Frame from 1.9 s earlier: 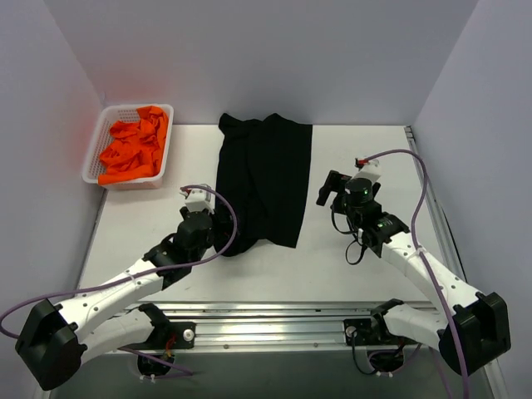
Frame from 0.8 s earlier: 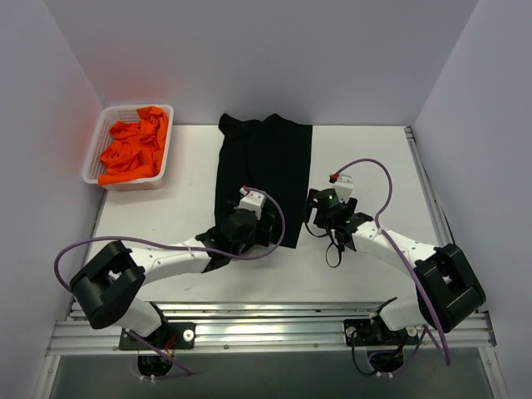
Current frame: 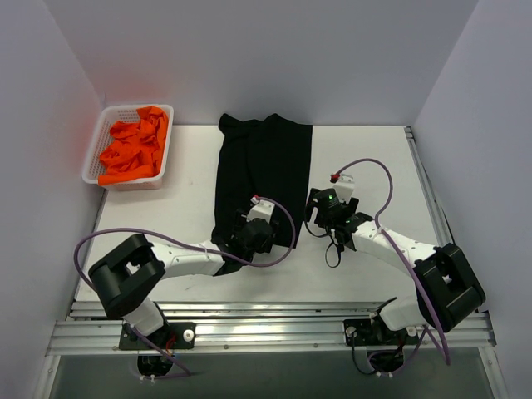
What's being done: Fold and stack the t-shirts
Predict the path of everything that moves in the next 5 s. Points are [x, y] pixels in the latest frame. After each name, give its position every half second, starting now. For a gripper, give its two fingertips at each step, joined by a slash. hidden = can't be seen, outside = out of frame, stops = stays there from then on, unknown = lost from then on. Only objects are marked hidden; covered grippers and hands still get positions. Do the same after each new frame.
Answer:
black t-shirt with blue star: [263, 180] [263, 180] [263, 180] [263, 180] [263, 180] [263, 178] [279, 198] [290, 210] [299, 222] [287, 220] [303, 239]
left gripper: [241, 215]/[278, 228] [248, 226]/[272, 234] [252, 235]/[260, 237] [248, 235]/[254, 236] [245, 235]/[250, 236] [240, 231]/[245, 232] [202, 204]/[207, 207] [125, 172]/[131, 176] [45, 152]/[52, 157] [66, 122]/[73, 127] [190, 115]/[196, 117]
right gripper: [307, 213]/[343, 216] [305, 216]/[340, 220] [300, 223]/[328, 232] [289, 234]/[309, 240] [280, 238]/[287, 240] [291, 231]/[296, 233] [378, 189]/[381, 194] outside outside [511, 86]/[519, 90] [375, 131]/[381, 132]

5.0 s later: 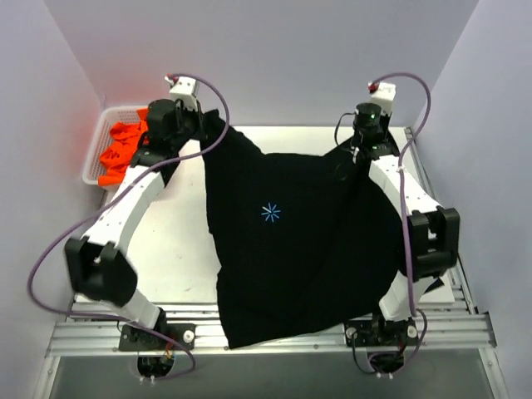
black t-shirt with blue star: [304, 241] [295, 212] [293, 208] [293, 208] [293, 208] [296, 210] [297, 212] [296, 214] stops
left gripper: [202, 115]/[207, 116] [197, 105]/[216, 103] [177, 107]/[198, 100] [186, 167]/[210, 168] [201, 184]/[225, 188] [205, 172]/[218, 172] [206, 154]/[213, 150] [182, 131]/[196, 124] [169, 124]/[192, 116] [209, 206]/[243, 214] [208, 274]/[243, 275]
right gripper: [362, 136]/[368, 136] [351, 125]/[381, 125] [364, 111]/[404, 128] [355, 156]/[384, 164] [345, 165]/[376, 166] [358, 173]/[371, 175] [365, 176]/[372, 177] [362, 148]/[388, 164] [355, 130]/[397, 159] [338, 172]/[375, 195] [349, 183]/[385, 209]

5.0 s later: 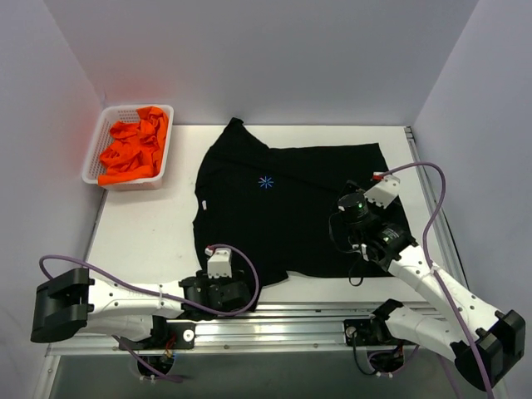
left gripper: [208, 276]/[243, 277] [219, 280]/[254, 280] [227, 279]/[260, 281] [241, 283]/[271, 288] [254, 288]/[275, 294] [262, 291]/[273, 294] [256, 285]/[262, 287] [230, 260]/[236, 261] [211, 238]/[216, 239] stops
right gripper: [349, 183]/[385, 209] [346, 183]/[381, 208] [344, 185]/[381, 209] [344, 185]/[381, 209] [343, 185]/[380, 209] [342, 185]/[377, 209] [339, 186]/[374, 208] [359, 190]/[385, 212] [381, 212]/[397, 234] [380, 235]/[399, 260] [407, 240]/[420, 264]

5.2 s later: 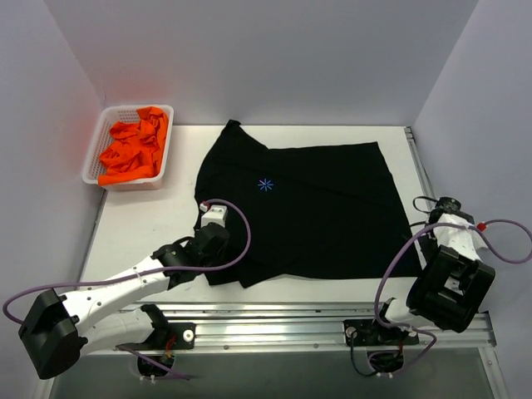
black t-shirt with blue star: [297, 212] [297, 212] [297, 212] [297, 212] [297, 212] [297, 212] [297, 211] [298, 207] [303, 202] [309, 212] [307, 211]
left gripper: [210, 235]/[216, 236] [214, 234]/[220, 235] [215, 234]/[220, 235] [215, 235]/[221, 235] [216, 235]/[222, 236] [217, 235]/[223, 236] [217, 232]/[223, 232] [213, 224]/[219, 225] [206, 216]/[211, 218] [217, 203]/[222, 205] [231, 177]/[244, 179]
right gripper: [422, 241]/[431, 263] [419, 247]/[427, 267] [414, 245]/[422, 265] [409, 243]/[418, 263] [413, 255]/[419, 265] [414, 256]/[417, 261] [415, 249]/[418, 253] [420, 234]/[424, 238] [424, 221]/[427, 226] [413, 247]/[417, 252] [404, 227]/[410, 237]

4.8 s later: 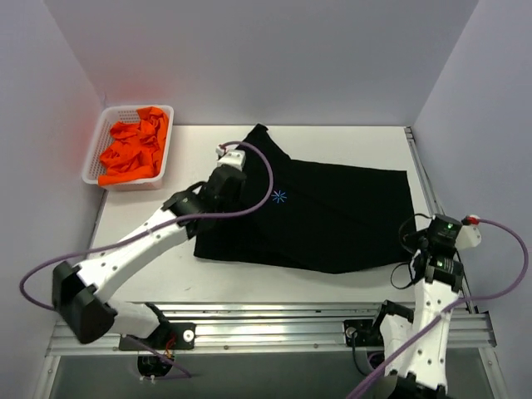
black t-shirt with blue star: [307, 211] [306, 210] [306, 210] [306, 210] [307, 210] [309, 208] [310, 207] [314, 206] [317, 204] stops
left gripper: [232, 175]/[238, 177] [230, 181]/[257, 182] [214, 193]/[240, 194] [204, 205]/[228, 205] [202, 214]/[221, 213] [207, 214]/[216, 213] [208, 214]/[214, 214] [208, 214]/[214, 214] [208, 214]/[214, 214] [208, 213]/[214, 212] [196, 214]/[207, 212]
right gripper: [407, 237]/[411, 241] [396, 204]/[406, 229] [327, 184]/[350, 200] [263, 183]/[285, 195] [221, 194]/[234, 208] [221, 200]/[229, 208] [221, 203]/[226, 208] [232, 195]/[237, 200] [242, 187]/[247, 191] [246, 183]/[251, 187] [256, 174]/[263, 180]

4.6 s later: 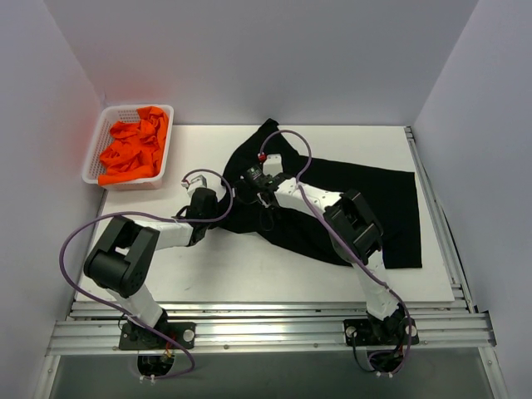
black t-shirt with blue star: [318, 204] [318, 204] [318, 204] [318, 204] [311, 205] [291, 210] [275, 214] stops
left gripper: [208, 213]/[214, 212] [191, 215]/[203, 212] [179, 216]/[197, 209] [192, 212]/[209, 203] [200, 214]/[207, 211] [182, 214]/[187, 211] [176, 214]/[182, 211] [176, 214]/[182, 210] [176, 214]/[182, 210] [172, 215]/[179, 211] [169, 217]/[177, 214]
right gripper: [246, 183]/[251, 187] [260, 170]/[268, 177] [277, 160]/[289, 171] [312, 167]/[335, 182] [343, 187]/[373, 203] [360, 200]/[389, 217] [361, 215]/[387, 231] [354, 223]/[376, 237] [352, 227]/[372, 239] [358, 229]/[367, 233] [363, 225]/[371, 229]

